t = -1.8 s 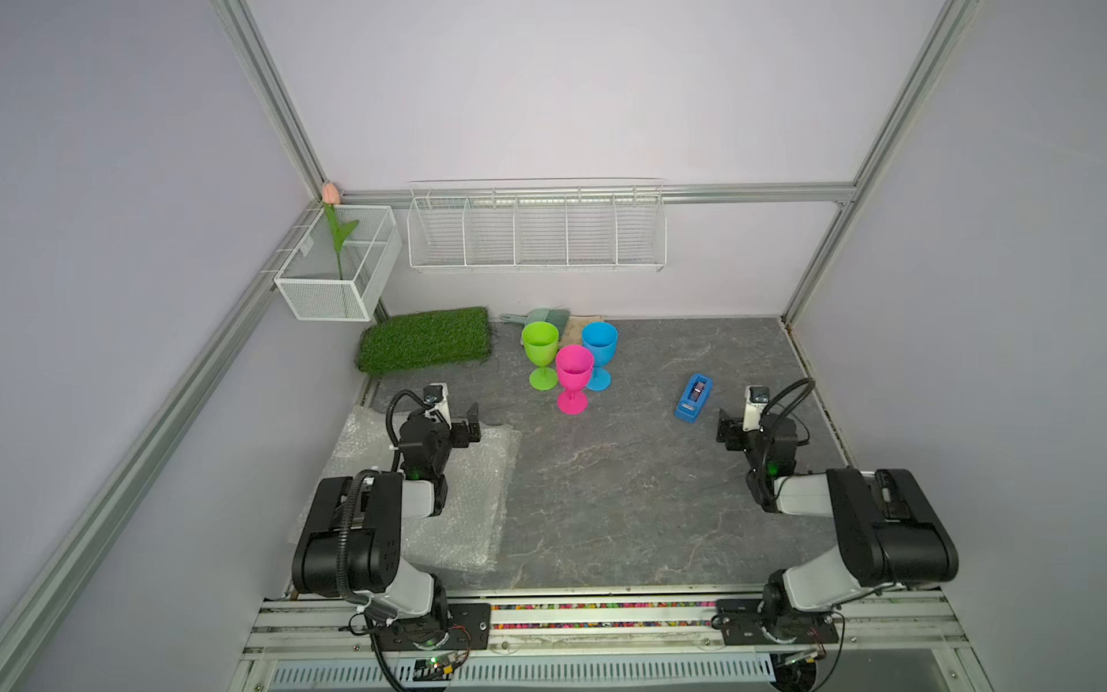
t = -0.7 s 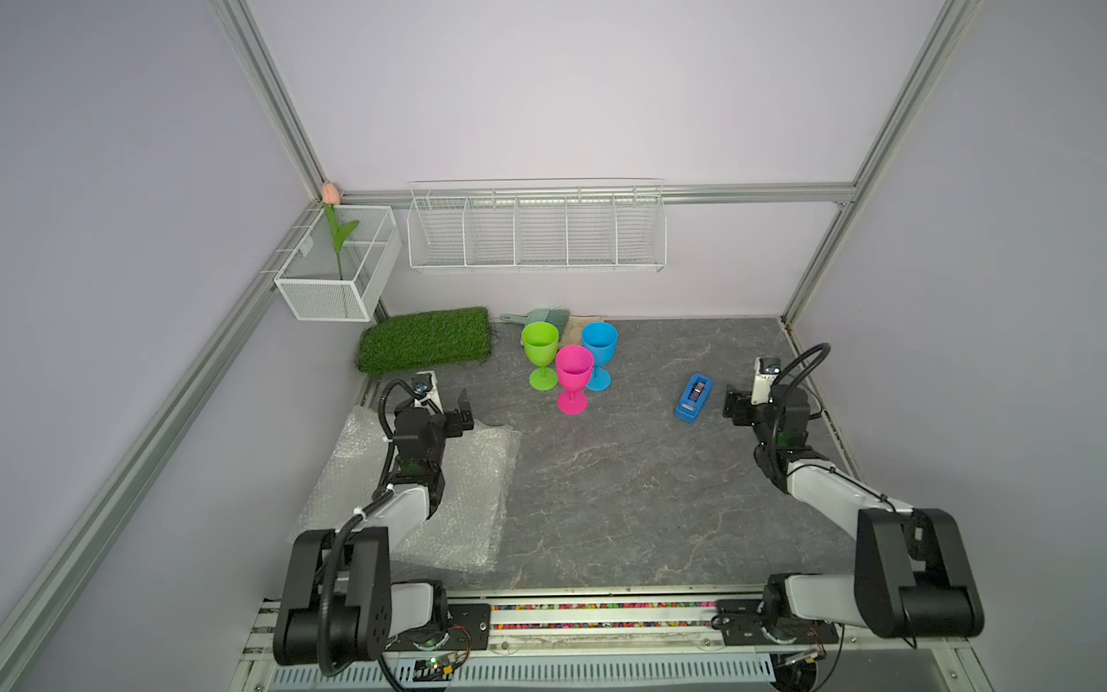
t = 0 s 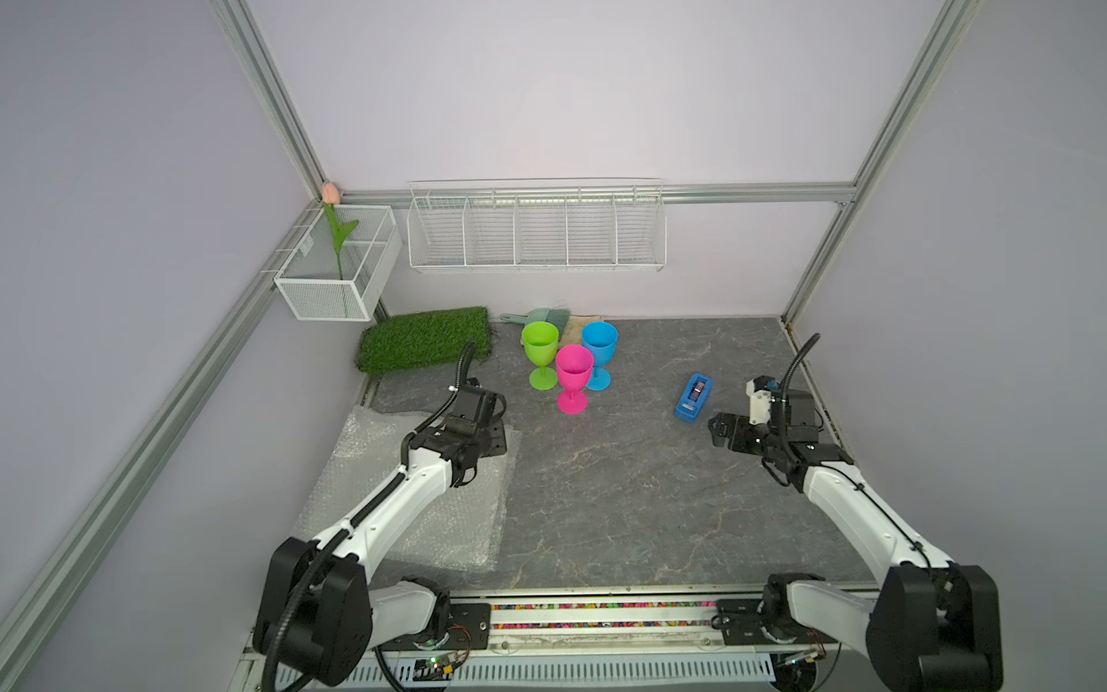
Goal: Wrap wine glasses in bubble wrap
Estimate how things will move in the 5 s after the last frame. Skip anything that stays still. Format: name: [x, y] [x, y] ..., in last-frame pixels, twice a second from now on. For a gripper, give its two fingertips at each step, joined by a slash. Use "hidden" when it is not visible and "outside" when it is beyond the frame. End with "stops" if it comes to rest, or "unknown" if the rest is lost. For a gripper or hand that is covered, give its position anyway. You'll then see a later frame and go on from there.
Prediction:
clear bubble wrap sheet: [412, 490] [412, 490] [412, 490] [412, 490] [414, 490] [419, 490] [424, 490] [431, 495] [517, 497] [611, 507] [636, 504]
robot's left gripper: [474, 436]/[498, 432] [483, 438]/[517, 434] [479, 444]/[502, 442] [487, 439]/[488, 439] [491, 433]/[492, 433] [502, 427]/[503, 427] [503, 426]/[504, 426] [488, 419]/[512, 416] [480, 420]/[512, 416] [491, 432]/[521, 429] [495, 439]/[524, 435]
robot's right gripper: [710, 423]/[749, 430] [707, 429]/[745, 436] [707, 431]/[744, 437] [702, 433]/[737, 438] [653, 442]/[682, 441] [537, 471]/[561, 463] [499, 475]/[514, 470] [514, 477]/[515, 477] [601, 476]/[602, 476] [682, 481]/[684, 481] [722, 473]/[723, 473]

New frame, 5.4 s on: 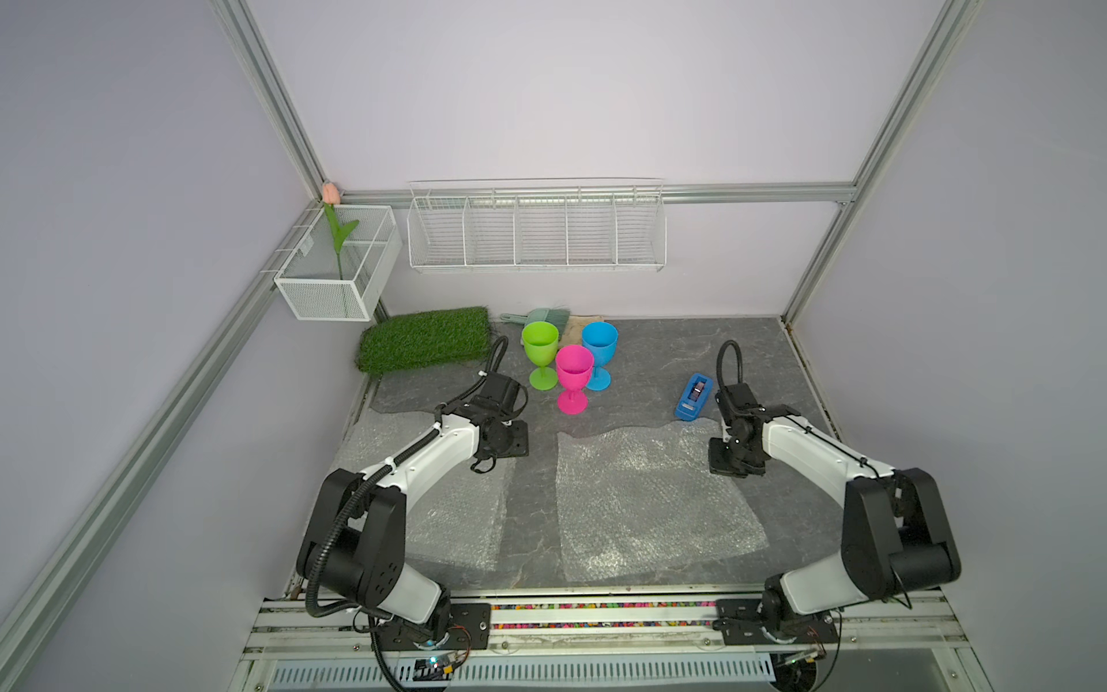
clear bubble wrap sheet: [656, 502] [652, 503] [645, 495] [639, 486] stops
robot's left gripper: [499, 448]/[525, 445] [538, 462]/[561, 457] [556, 453]/[557, 453] [549, 446]/[553, 445] [540, 434]/[553, 433] [547, 487]/[550, 486] stops
robot's right gripper: [725, 470]/[726, 470] [721, 477]/[722, 477] [716, 476]/[717, 476] [710, 470]/[716, 471] [703, 441]/[721, 445] [612, 423]/[641, 417] [581, 392]/[605, 378] [568, 385]/[591, 369] [558, 380]/[581, 364] stops

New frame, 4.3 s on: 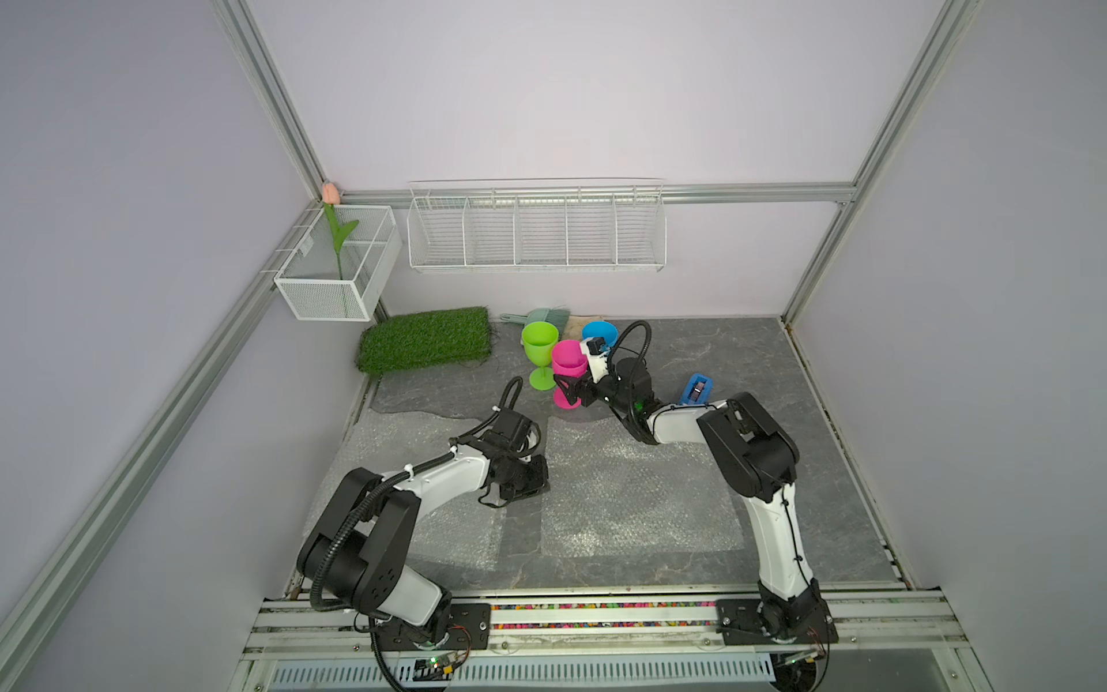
pink wine glass: [569, 372] [574, 371] [579, 369] [581, 400] [580, 453] [580, 495] [582, 497] [585, 498] [583, 497] [592, 491] [598, 489]
robot's left gripper: [546, 490]/[549, 489] [544, 488]/[546, 487] [536, 477]/[541, 475] [533, 478]/[541, 476] [536, 487]/[545, 485] [538, 491]/[548, 488] [545, 490]/[552, 488] [552, 490]/[552, 490] [554, 485]/[555, 484] [564, 473]/[565, 473] [597, 462]/[597, 462]
robot's right gripper: [554, 375]/[578, 360] [555, 373]/[577, 359] [559, 366]/[580, 351] [580, 390]/[600, 387] [571, 463]/[591, 470] [566, 476]/[587, 488] [564, 479]/[588, 491] [569, 477]/[598, 488] [578, 470]/[608, 481] [601, 473]/[621, 477] [613, 481]/[630, 486]

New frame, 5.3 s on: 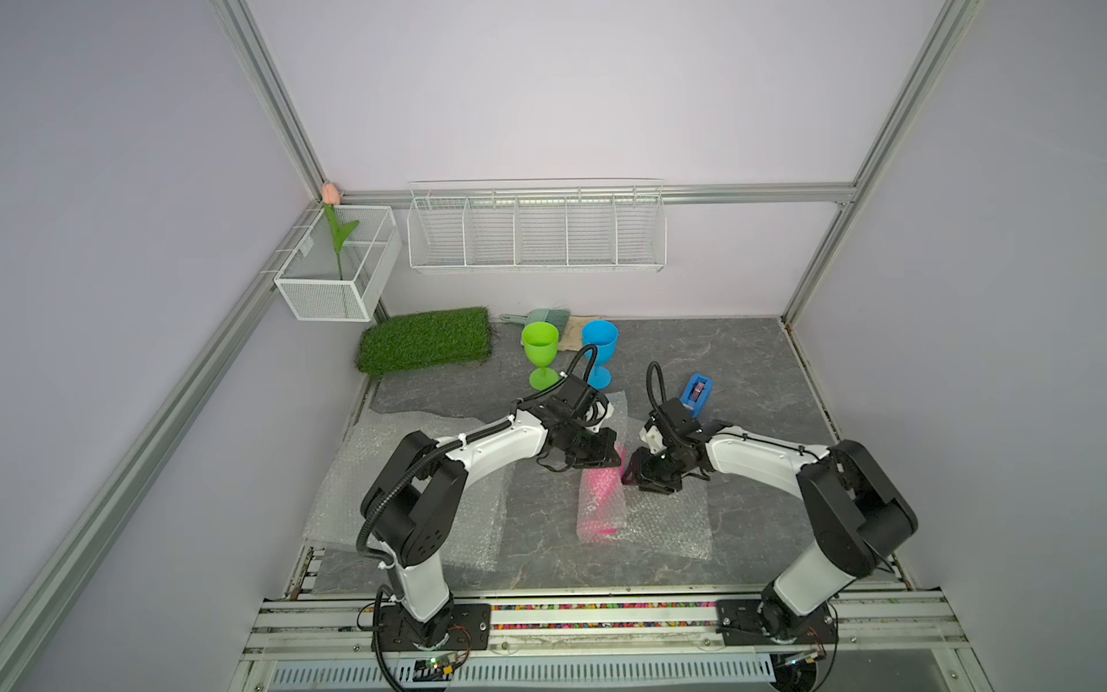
clear bubble wrap sheet: [643, 479] [645, 481] [644, 481] [631, 486] [633, 486] [633, 485] [626, 482] [605, 477] [592, 476] stops
pink wine glass: [602, 491] [607, 493] [606, 493] [598, 486] [600, 488] [602, 491] [597, 492] [576, 493] stops
robot's left gripper: [618, 463]/[618, 463] [631, 469]/[632, 469] [631, 470]/[632, 469] [615, 456]/[639, 457] [599, 450]/[637, 462] [599, 462]/[634, 478] [607, 465]/[635, 474] [559, 471]/[586, 467] [548, 478]/[573, 468] [548, 477]/[574, 468] [555, 469]/[584, 468]
robot's right gripper: [622, 482]/[639, 487] [635, 450]/[646, 458] [630, 454]/[634, 458] [634, 461]/[634, 462] [637, 468]/[638, 469] [642, 472]/[642, 473] [649, 470]/[658, 475] [627, 459]/[642, 464] [587, 490]/[594, 492] [576, 519]/[580, 520] [588, 526]/[592, 526]

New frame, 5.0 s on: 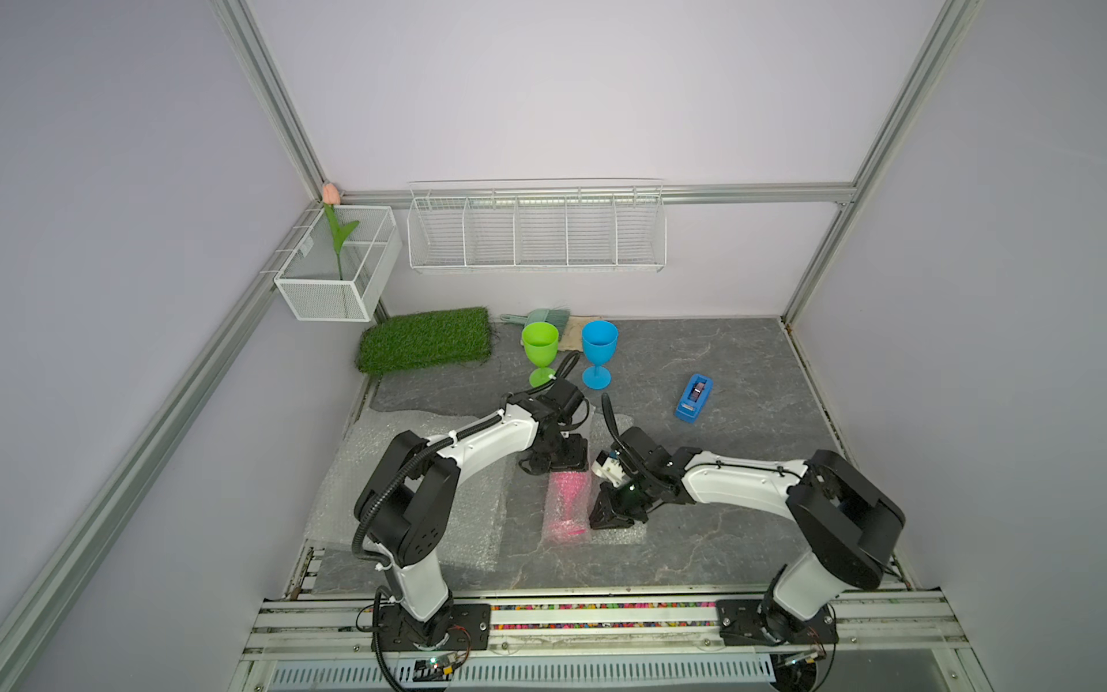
robot's left gripper: [555, 469]/[584, 468] [558, 468]/[588, 469] [559, 468]/[589, 469] [559, 468]/[589, 470] [559, 468]/[589, 470] [559, 468]/[589, 470] [558, 468]/[591, 470] [554, 462]/[597, 466] [549, 456]/[591, 457] [570, 467]/[607, 466] [579, 468]/[609, 467]
robot's right gripper: [588, 526]/[592, 526] [615, 498]/[628, 503] [621, 494]/[637, 502] [590, 487]/[599, 494] [603, 472]/[616, 477] [585, 481]/[593, 486] [587, 484]/[589, 486] [590, 487]/[592, 489] [595, 491]/[597, 493] [604, 495]/[606, 497] [622, 489]/[643, 497]

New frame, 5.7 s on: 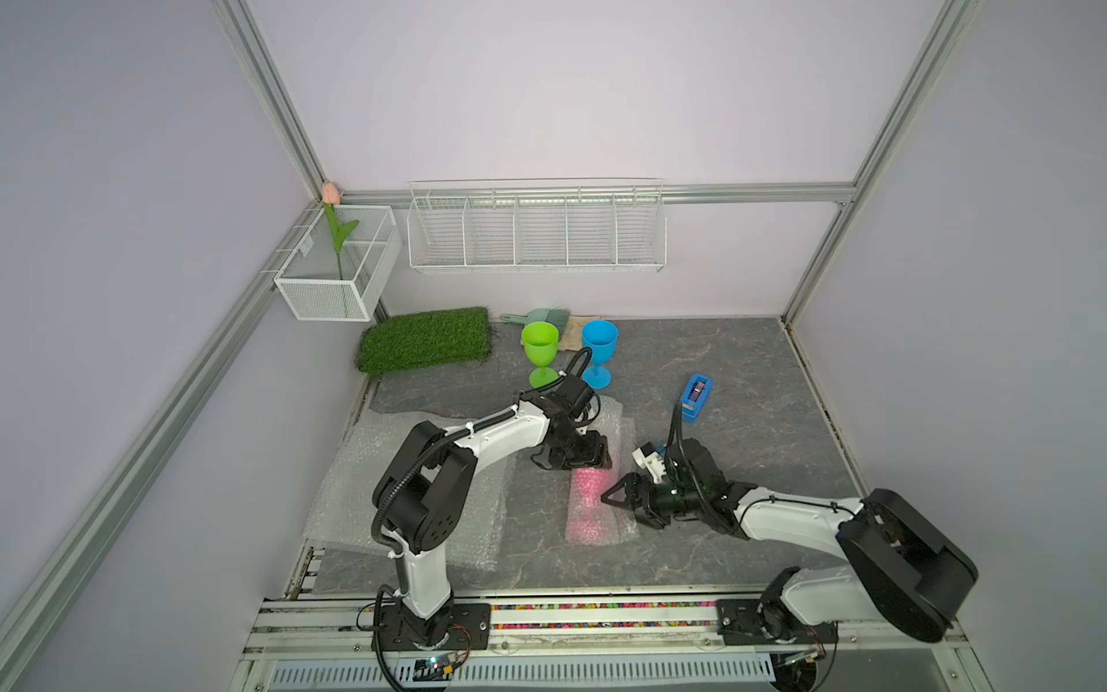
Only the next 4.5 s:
clear bubble wrap sheet: [600, 474] [597, 474] [597, 474] [609, 471] [612, 471] [602, 512] [611, 505] stops
pink wine glass: [592, 498] [592, 498] [592, 495] [612, 490] [628, 488] [626, 510] [633, 503] stops
robot's left gripper: [581, 468]/[609, 466] [581, 468]/[609, 466] [581, 467]/[608, 466] [553, 445]/[593, 441] [525, 417]/[564, 419] [561, 442]/[583, 469] [581, 468]/[595, 501] [588, 482]/[594, 503] [589, 494]/[591, 499] [589, 496]/[590, 499]
robot's right gripper: [601, 499]/[620, 513] [597, 499]/[611, 507] [602, 506]/[607, 508] [625, 499]/[626, 499] [652, 496]/[653, 495] [659, 499]/[659, 497] [659, 498]/[659, 496] [657, 497]/[657, 496] [656, 499]/[656, 492] [666, 425]/[681, 414]

